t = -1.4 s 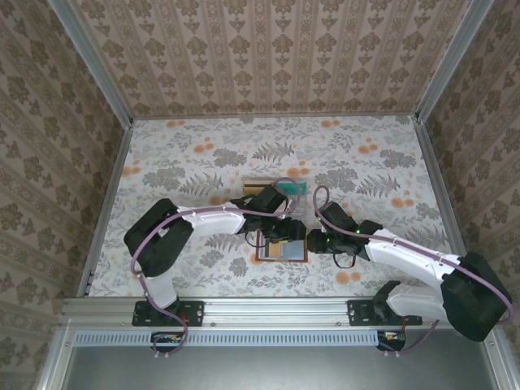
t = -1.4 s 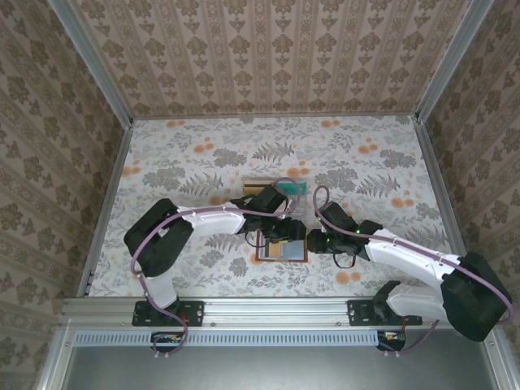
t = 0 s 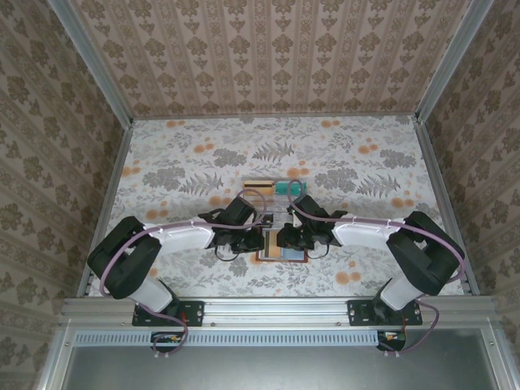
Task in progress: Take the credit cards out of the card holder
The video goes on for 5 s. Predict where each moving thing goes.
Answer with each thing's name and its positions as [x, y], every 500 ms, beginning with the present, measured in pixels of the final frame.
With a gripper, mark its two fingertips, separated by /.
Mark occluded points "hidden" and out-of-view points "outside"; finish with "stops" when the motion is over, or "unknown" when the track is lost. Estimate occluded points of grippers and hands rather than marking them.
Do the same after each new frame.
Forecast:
gold card with black stripe: [271, 245] [272, 244] [272, 244] [272, 244] [271, 244] [271, 244] [271, 244] [273, 244] [274, 244] [276, 244] [285, 242]
robot's right gripper: [278, 243]/[283, 244] [280, 245]/[281, 246] [285, 243]/[286, 244] [281, 245]/[285, 246] [278, 246]/[282, 246] [278, 245]/[278, 246] [281, 245]/[281, 245] [283, 246]/[284, 246] [280, 246]/[284, 247] [282, 245]/[283, 245] [293, 241]/[293, 241]

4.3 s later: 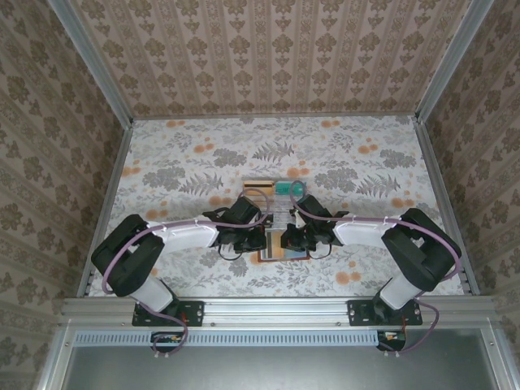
gold card with black stripe: [274, 245] [280, 243] [292, 242] [290, 229] [283, 211] [262, 198] [258, 194] [257, 193] [256, 193] [257, 190] [258, 188]
robot's left gripper: [263, 246]/[264, 246] [262, 246]/[262, 246] [262, 247]/[262, 247] [253, 229]/[264, 227] [204, 218]/[226, 205] [193, 226]/[213, 211] [189, 229]/[209, 214] [188, 232]/[207, 216] stops
robot's right gripper: [281, 246]/[282, 246] [288, 242]/[288, 242] [300, 238]/[300, 238] [303, 229]/[304, 229] [285, 210]/[286, 210] [267, 192]/[268, 191] [263, 189]/[263, 188] [261, 187]/[261, 186] [260, 189]/[261, 188] [259, 189]/[261, 179] [259, 183]/[262, 172]

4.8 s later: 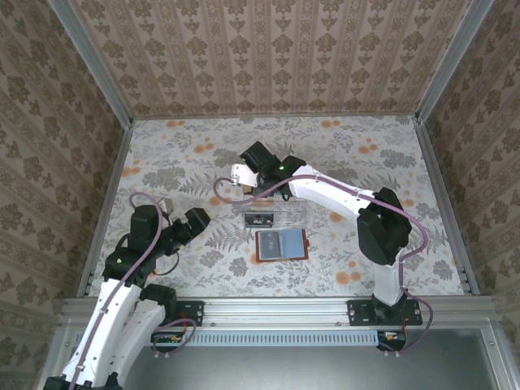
robot's left gripper: [187, 233]/[207, 216] [198, 233]/[215, 218] [227, 236]/[242, 229] [244, 237]/[258, 231] [255, 241]/[267, 237] [260, 245]/[270, 241] [265, 244]/[276, 240] [275, 239]/[288, 235] [291, 240]/[302, 237] [273, 241]/[284, 239] [258, 244]/[258, 244]
robot's right gripper: [259, 185]/[261, 174] [266, 181]/[273, 172] [291, 222]/[299, 218] [296, 236]/[303, 235] [296, 241]/[302, 240] [296, 242]/[301, 241] [295, 242]/[300, 241] [294, 242]/[300, 241] [307, 234]/[314, 234] [302, 234]/[308, 234] [282, 238]/[287, 238]

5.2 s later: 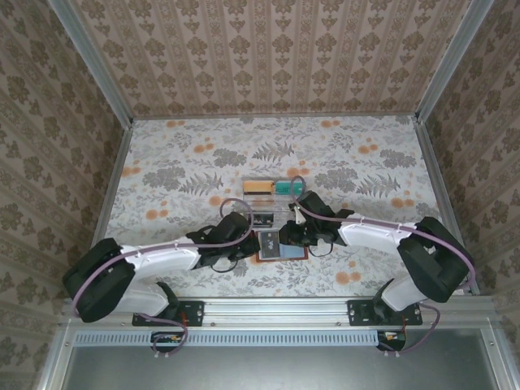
black card: [271, 245] [271, 245] [273, 244] [275, 244] [273, 243] [283, 242] [300, 241] [290, 222] [281, 220] [272, 223] [265, 225]
robot's left gripper: [257, 246]/[257, 246] [259, 248]/[259, 248] [260, 249]/[260, 249] [258, 249]/[258, 249] [260, 248]/[260, 248] [260, 248]/[260, 248] [259, 249]/[259, 249] [243, 242]/[258, 237] [214, 246]/[237, 237] [203, 252]/[225, 242] [201, 255]/[224, 245]
robot's right gripper: [279, 240]/[285, 241] [278, 245]/[282, 246] [279, 246]/[279, 246] [284, 244]/[284, 244] [279, 243]/[282, 244] [288, 242]/[288, 242] [305, 240]/[305, 240] [301, 224]/[302, 224] [274, 218]/[275, 218] [266, 220]/[266, 220] [266, 218]/[266, 217]

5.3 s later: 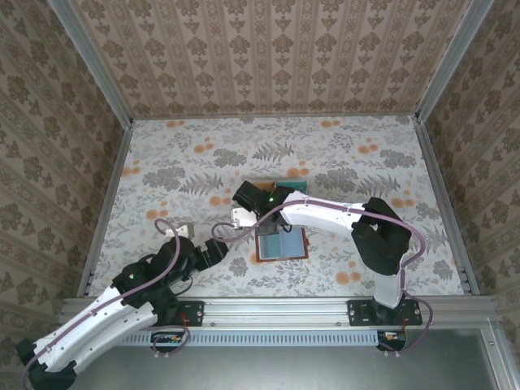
robot's left gripper: [201, 255]/[223, 244] [201, 256]/[223, 245] [201, 255]/[223, 245] [204, 255]/[225, 244] [227, 254]/[245, 246] [251, 248]/[268, 242] [259, 248]/[273, 243] [260, 249]/[275, 244] [265, 246]/[280, 242] [272, 241]/[290, 237] [282, 240]/[298, 237]
robot's right gripper: [263, 219]/[263, 219] [262, 220]/[262, 220] [262, 216]/[262, 211] [265, 206]/[266, 202] [289, 218]/[290, 217] [305, 243]/[306, 243] [299, 245]/[300, 245] [298, 245]/[299, 245] [297, 246]/[297, 245] [296, 246]/[297, 245] [304, 235]/[309, 235]

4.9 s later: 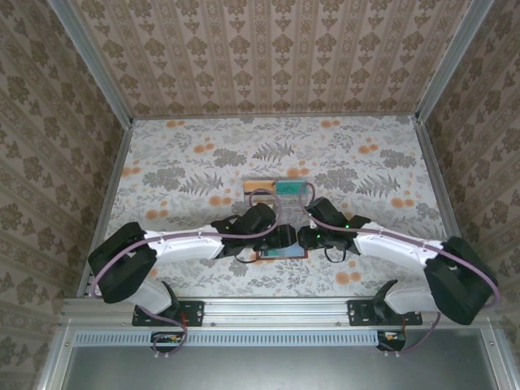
robot's left gripper: [277, 241]/[293, 237] [288, 245]/[303, 242] [272, 239]/[278, 238] [262, 242]/[262, 242] [260, 247]/[260, 247] [261, 248]/[261, 248] [259, 248]/[259, 248] [259, 248]/[259, 248] [261, 243]/[263, 243] [261, 248]/[261, 248] [261, 248]/[261, 247]
robot's right gripper: [301, 239]/[305, 238] [309, 235]/[315, 235] [296, 236]/[301, 236] [281, 241]/[286, 241] [278, 244]/[283, 245] [278, 245]/[279, 245] [283, 243]/[283, 243] stops

